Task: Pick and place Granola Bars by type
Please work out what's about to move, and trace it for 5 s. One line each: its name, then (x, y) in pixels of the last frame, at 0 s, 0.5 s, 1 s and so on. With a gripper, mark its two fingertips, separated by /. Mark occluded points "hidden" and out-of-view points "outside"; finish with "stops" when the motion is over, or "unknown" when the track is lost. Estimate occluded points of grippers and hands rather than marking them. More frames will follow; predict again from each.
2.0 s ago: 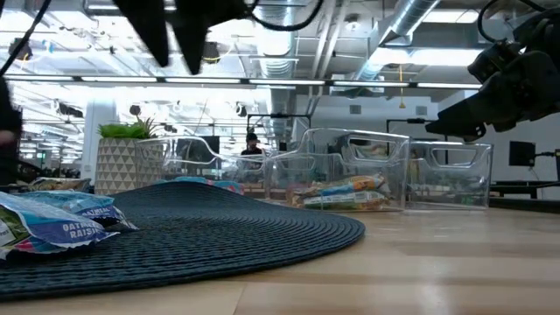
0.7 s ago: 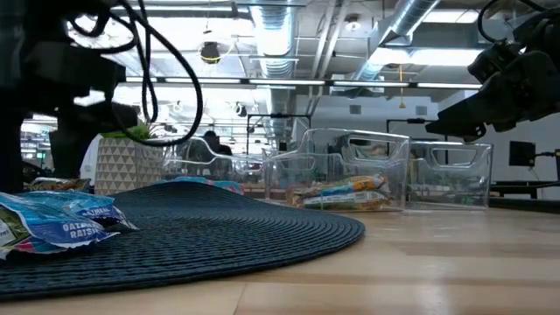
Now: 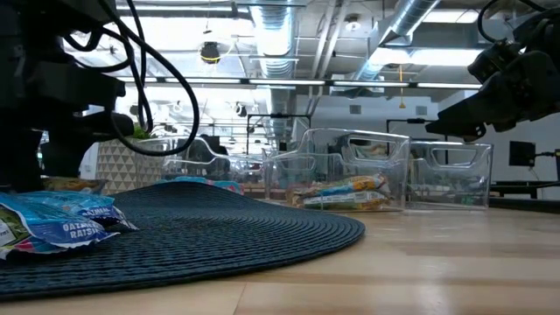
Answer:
green and purple granola bar: (65, 186) (109, 177) (231, 96) (285, 35) (299, 10) (300, 8) (300, 8) (311, 31) (339, 89) (378, 126) (420, 158)
robot's left gripper: (58, 206)/(35, 210) (93, 197)/(86, 199) (230, 119)/(230, 117) (294, 44)/(295, 40) (306, 24)/(308, 19) (306, 22)/(309, 17) (306, 22)/(309, 17) (306, 23)/(310, 14) (294, 60)/(305, 40) (290, 68)/(301, 50) (282, 83)/(291, 66)
robot's right gripper: (435, 120)/(424, 130) (433, 114)/(423, 126) (425, 69)/(417, 96) (402, 42)/(396, 68) outside/(338, 21) outside/(303, 4) outside outside/(296, 3) (318, 61)/(319, 65) (382, 110)/(385, 110) (399, 146)/(403, 146)

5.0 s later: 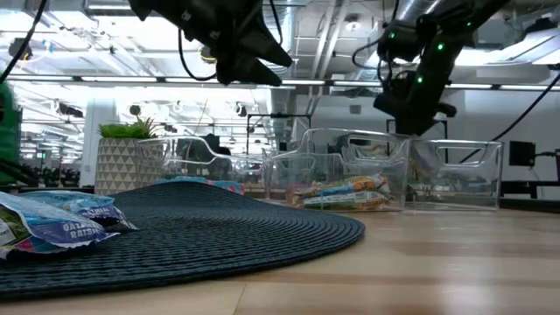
green and purple granola bar: (420, 158) (427, 179) (426, 197) stops
blue oatmeal raisin bar: (66, 210) (66, 210) (66, 210) (66, 210) (66, 210) (66, 210) (66, 210) (65, 209) (92, 195) (186, 157) (307, 78)
robot's left gripper: (282, 83)/(291, 66) (279, 87)/(287, 70) (276, 90)/(283, 73) (277, 85)/(283, 66) (223, 108)/(205, 91) (129, 148)/(74, 137) (83, 200)/(1, 205) (43, 228)/outside (61, 215)/(32, 220) (183, 179)/(179, 182) (311, 88)/(319, 85)
robot's right gripper: (399, 146)/(403, 146) (407, 169)/(411, 168) (403, 170)/(415, 167) (379, 115)/(391, 115) (367, 22)/(372, 34) outside outside outside outside outside outside/(371, 5)

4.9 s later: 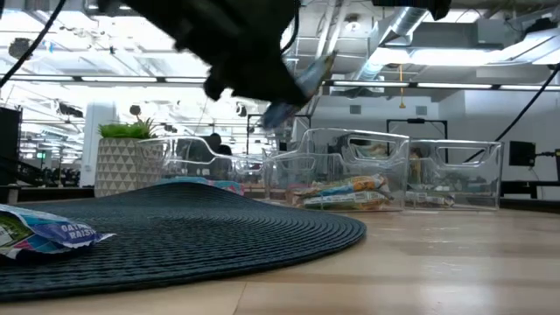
blue oatmeal raisin bar: (300, 90) (333, 32) (344, 10) (345, 6) (348, 14) (359, 45) (369, 77) (410, 125) (422, 148) (424, 162) (426, 175)
robot's left gripper: (296, 107)/(303, 105) (340, 40)/(347, 33) (350, 16)/(356, 7) (353, 12)/(358, 2) (353, 11)/(358, 1) (350, 53)/(360, 33) (341, 78)/(357, 54) (347, 68)/(362, 41) (350, 63)/(365, 32) stops
robot's right gripper: outside/(373, 2) outside/(363, 12) outside/(350, 5) outside/(331, 10) outside/(330, 3) (331, 3)/(332, 9) (353, 75)/(356, 77) (394, 119)/(398, 119) (411, 132)/(415, 131) (421, 150)/(425, 150) (418, 151)/(429, 151)

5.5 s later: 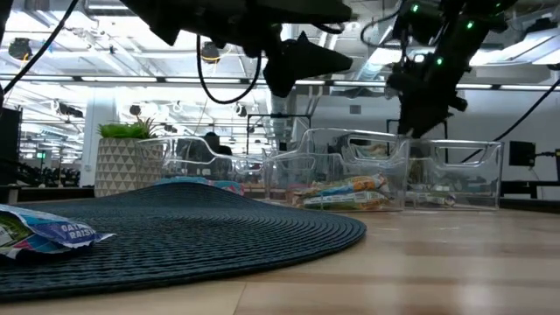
blue oatmeal raisin bar: (28, 230) (28, 230) (28, 230) (28, 230) (28, 230) (31, 230) (61, 221) (143, 161) (224, 101) (305, 40) (314, 22)
robot's left gripper: (353, 62)/(352, 19) (259, 100)/(231, 78) (133, 61)/outside (76, 141)/outside (24, 190)/outside (3, 233)/outside (13, 232)/outside (165, 157)/(162, 158) (266, 54)/(273, 53) (299, 54)/(307, 54) (329, 20)/(337, 18)
robot's right gripper: (399, 137)/(412, 139) (376, 64)/(383, 77) (375, 16)/(377, 35) (376, 6)/(377, 26) (375, 3)/(376, 23) (375, 2)/(376, 23) (375, 3)/(376, 22) (377, 10)/(379, 28) (378, 12)/(379, 28) (351, 14)/(352, 33) outside/(337, 17)

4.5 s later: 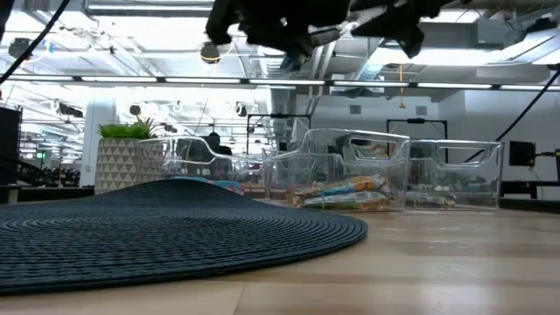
blue oatmeal raisin bar: (305, 40) (314, 22) (322, 3) hidden hidden hidden hidden (382, 49) (397, 112) (426, 128) (433, 167)
robot's left gripper: (299, 54)/(307, 54) (329, 20)/(337, 18) (335, 6)/(335, 6) outside outside outside outside (344, 8)/outside (346, 30)/(377, 22) (355, 51)/(380, 45) (358, 63)/(381, 58)
robot's right gripper: (351, 14)/(352, 33) outside/(337, 17) outside outside outside outside outside (371, 26)/(371, 31) (388, 98)/(390, 100) (419, 115)/(421, 116) (423, 139)/(429, 138)

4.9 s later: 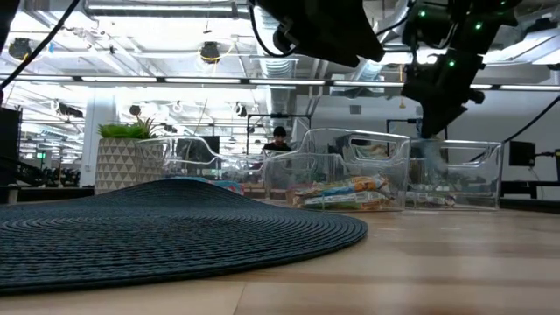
blue oatmeal raisin bar: (433, 162) (431, 188) stops
robot's left gripper: (359, 62)/(381, 57) (357, 82)/(377, 77) (296, 70)/(308, 59) (263, 58)/(270, 42) (264, 58)/(270, 38) (258, 67)/(267, 50) (234, 91)/(227, 66) (165, 96)/(143, 76) (151, 89)/(127, 73) (129, 65)/(95, 48) (138, 65)/(111, 51)
robot's right gripper: (424, 137)/(428, 136) (413, 125)/(424, 125) (420, 74)/(418, 88) (457, 36)/(438, 60) (474, 35)/(449, 58) (469, 49)/(446, 68) (462, 57)/(442, 75) stops

